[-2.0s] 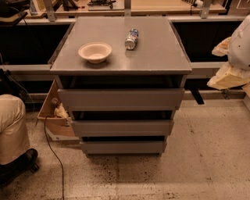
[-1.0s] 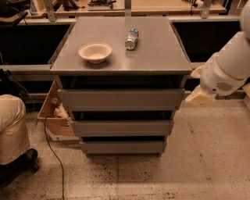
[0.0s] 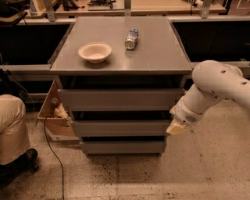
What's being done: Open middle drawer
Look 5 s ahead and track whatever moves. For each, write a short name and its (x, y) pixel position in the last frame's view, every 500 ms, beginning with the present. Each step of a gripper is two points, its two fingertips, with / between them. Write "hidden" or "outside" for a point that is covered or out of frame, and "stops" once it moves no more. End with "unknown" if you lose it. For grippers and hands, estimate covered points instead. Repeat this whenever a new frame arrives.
gray drawer: (123, 123) (123, 123) (123, 123) (123, 123) (123, 123) (123, 123) (123, 123) (123, 123) (123, 123) (123, 124) (122, 128)
robot gripper: (170, 112)/(167, 132) (169, 114)/(165, 133) (165, 122)/(161, 140) (161, 127)/(156, 144) (156, 127)/(151, 143) (153, 125)/(148, 140) (151, 120)/(146, 134) (151, 117)/(145, 131) (150, 118)/(145, 131) (149, 121)/(144, 133) (146, 127)/(144, 135)

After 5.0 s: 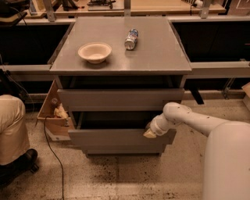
gray drawer: (122, 128) (122, 130) (122, 132) (122, 134) (122, 136) (122, 144) (122, 150) stops
robot gripper: (146, 127)/(144, 135) (146, 131)/(144, 138) (145, 135)/(144, 141) (145, 138)/(143, 147) (145, 142)/(143, 152) (145, 152)/(144, 176) (144, 156)/(148, 189) (146, 153)/(149, 184) (147, 148)/(149, 172) (144, 146)/(145, 155) (143, 145)/(143, 148)

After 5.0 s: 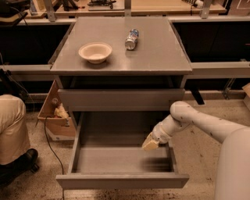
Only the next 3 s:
robot gripper: (143, 145)/(143, 148) (142, 152)/(142, 155) (142, 163)/(143, 166) (142, 169)/(143, 172) (142, 174)/(143, 177) (145, 172)/(146, 176) (156, 161)/(157, 164)

